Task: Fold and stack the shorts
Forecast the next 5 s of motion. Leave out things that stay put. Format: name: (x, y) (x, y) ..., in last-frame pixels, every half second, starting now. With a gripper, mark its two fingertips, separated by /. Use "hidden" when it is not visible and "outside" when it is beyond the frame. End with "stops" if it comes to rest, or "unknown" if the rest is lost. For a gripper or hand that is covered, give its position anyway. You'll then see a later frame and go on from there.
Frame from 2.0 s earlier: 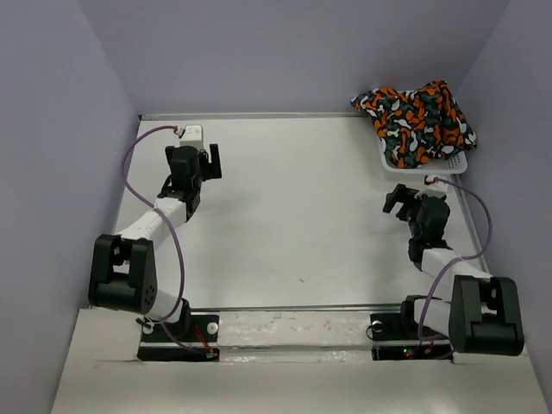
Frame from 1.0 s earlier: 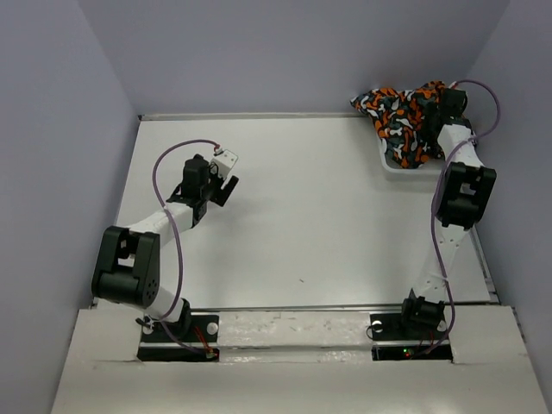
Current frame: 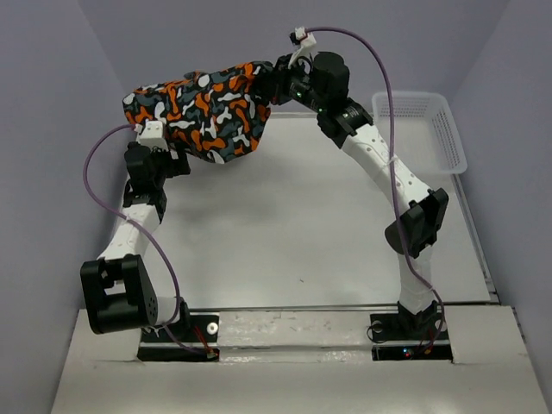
orange camouflage shorts: (205, 110) (242, 168) (244, 166) (249, 164) (261, 160) (270, 160) (270, 160) (269, 160) (264, 162) (259, 142) (280, 85)
robot's left gripper: (156, 155)/(185, 154) (153, 150)/(182, 162) (182, 201)/(189, 226) (189, 207)/(189, 207) (208, 195)/(208, 195) (208, 202)/(208, 202) (207, 202)/(207, 202) (207, 201)/(207, 201) (184, 206)/(184, 206) (176, 104)/(176, 104) (161, 70)/(161, 70)
robot's right gripper: (255, 80)/(255, 80) (274, 148)/(274, 148) (282, 160)/(282, 160) (285, 162)/(285, 162) (291, 133)/(312, 134) (301, 163)/(326, 167) (326, 184)/(343, 196) (320, 190)/(321, 191) (339, 206)/(339, 206) (324, 114)/(324, 114) (356, 47)/(356, 47)

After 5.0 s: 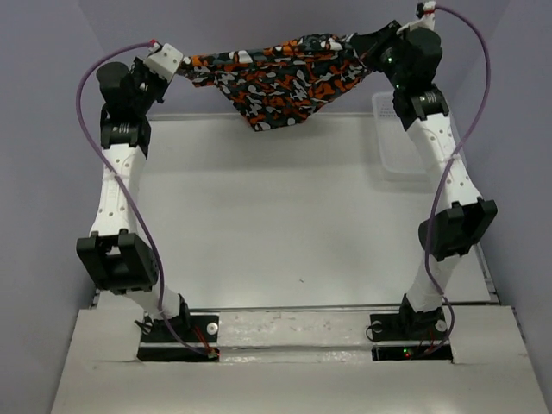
orange camouflage shorts: (280, 78) (275, 166) (257, 193) (256, 168) (257, 157) (262, 155) (261, 154) (259, 157) (262, 174) (264, 198) (264, 205)
robot's left gripper: (161, 65)/(161, 65) (167, 199)/(167, 199) (171, 199)/(171, 199) (203, 117)/(203, 117) (201, 107)/(201, 107) (209, 107)/(209, 107) (196, 110)/(219, 121) (194, 140)/(216, 150) (199, 178)/(200, 178) (190, 219)/(201, 227) (192, 161)/(204, 171)
robot's right gripper: (356, 39)/(356, 39) (338, 209)/(338, 209) (340, 220)/(340, 220) (348, 182)/(348, 182) (340, 165)/(340, 165) (336, 144)/(346, 152) (333, 138)/(348, 146) (321, 171)/(339, 178) (330, 186)/(335, 187) (330, 217)/(348, 219) (336, 171)/(359, 178)

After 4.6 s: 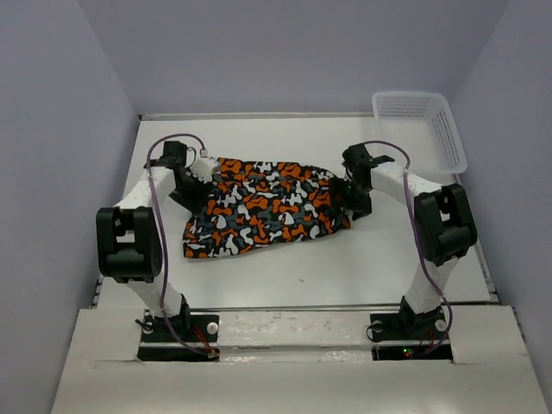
orange camouflage shorts: (264, 205) (264, 205) (264, 205) (264, 205) (264, 205) (261, 201) (255, 186) (260, 189) (255, 187) (255, 187) (262, 186)
robot's left gripper: (188, 202)/(201, 211) (196, 170)/(208, 179) (207, 175)/(217, 180) (201, 177)/(214, 185) (209, 181)/(209, 181) (202, 157)/(202, 157) (205, 127)/(205, 127) (200, 149)/(206, 151) (180, 142)/(205, 148) (175, 177)/(198, 181) (193, 183)/(198, 184)
robot's right gripper: (329, 217)/(350, 219) (337, 164)/(360, 172) (336, 179)/(351, 184) (335, 182)/(350, 188) (339, 185)/(347, 189) (344, 186)/(344, 186) (344, 179)/(344, 179) (338, 171)/(353, 177) (344, 166)/(367, 174) (318, 205)/(338, 216) (339, 207)/(339, 207)

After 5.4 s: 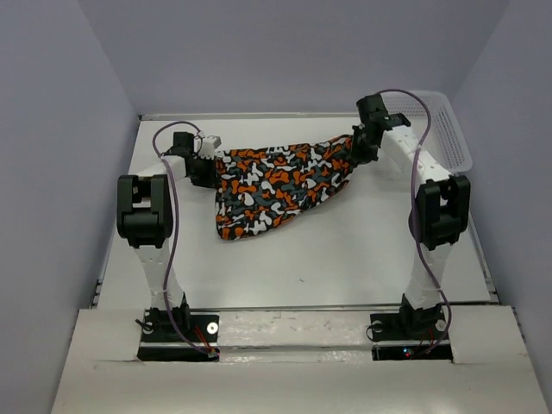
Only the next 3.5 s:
orange camouflage shorts: (277, 183) (260, 202) (253, 206) (254, 204) (253, 203) (250, 203) (245, 200) (245, 200)
robot's left gripper: (219, 187)/(219, 187) (225, 188)/(225, 188) (225, 188)/(225, 188) (185, 167)/(203, 168) (218, 180)/(234, 192) (213, 216)/(219, 220) (200, 186)/(219, 198) (185, 170)/(209, 178)
robot's right gripper: (352, 163)/(352, 163) (261, 181)/(261, 181) (231, 205)/(239, 199) (218, 191)/(238, 175) (288, 158)/(309, 161) (289, 179)/(298, 182) (279, 161)/(297, 164) (293, 161)/(318, 162)

